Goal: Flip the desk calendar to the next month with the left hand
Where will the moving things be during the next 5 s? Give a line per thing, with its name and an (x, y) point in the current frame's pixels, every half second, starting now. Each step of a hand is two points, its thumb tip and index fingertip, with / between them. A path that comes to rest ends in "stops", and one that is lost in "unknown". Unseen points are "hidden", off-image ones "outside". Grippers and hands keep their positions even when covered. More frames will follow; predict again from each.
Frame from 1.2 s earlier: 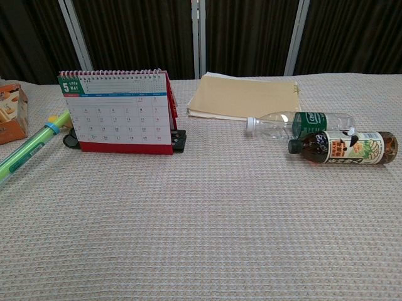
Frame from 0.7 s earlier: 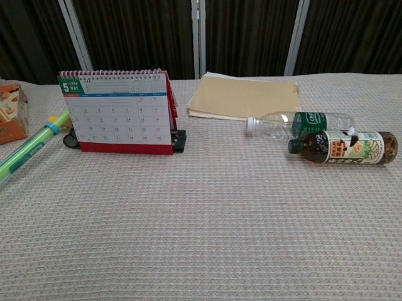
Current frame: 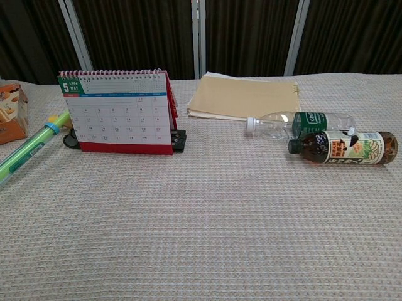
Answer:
spiral-bound desk calendar: (121, 112) (121, 112) (121, 112) (121, 112) (123, 111) (128, 107) (134, 105) (134, 101) (133, 94) (133, 99) (134, 106)
left robot hand: outside outside outside (40, 161)/(59, 119) (64, 165)/(81, 126) (81, 164)/(95, 126) (99, 152)/(115, 115) (106, 115)/(120, 73) (100, 71)/(103, 17) (96, 95)/(105, 38) (93, 106)/(104, 51)

